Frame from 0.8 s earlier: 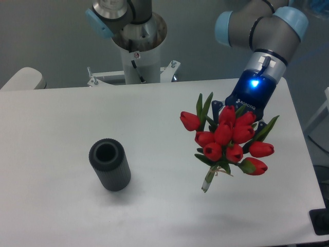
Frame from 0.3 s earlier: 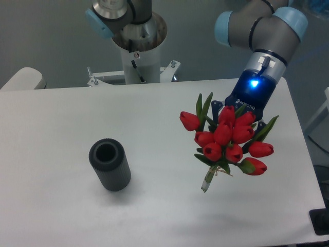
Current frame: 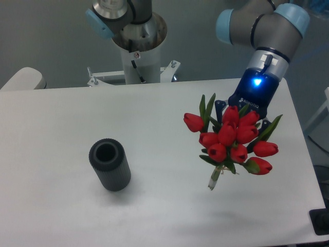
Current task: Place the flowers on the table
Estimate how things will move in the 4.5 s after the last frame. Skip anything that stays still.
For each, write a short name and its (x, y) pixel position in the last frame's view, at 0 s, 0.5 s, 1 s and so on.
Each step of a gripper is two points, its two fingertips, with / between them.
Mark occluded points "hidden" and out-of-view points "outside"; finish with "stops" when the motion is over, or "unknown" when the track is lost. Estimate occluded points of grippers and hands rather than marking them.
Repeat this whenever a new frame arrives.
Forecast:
red tulip bouquet: (233, 141) (240, 146) (223, 159) (206, 172) (199, 179) (198, 183) (197, 185) stops
gripper: (225, 152)/(222, 151) (241, 150)/(238, 149) (228, 155)/(225, 154) (215, 156)/(213, 155) (210, 163)/(209, 162) (210, 172)/(208, 170) (222, 185)/(200, 168) (239, 183)/(211, 164) (269, 166)/(239, 146) (288, 160)/(260, 138)

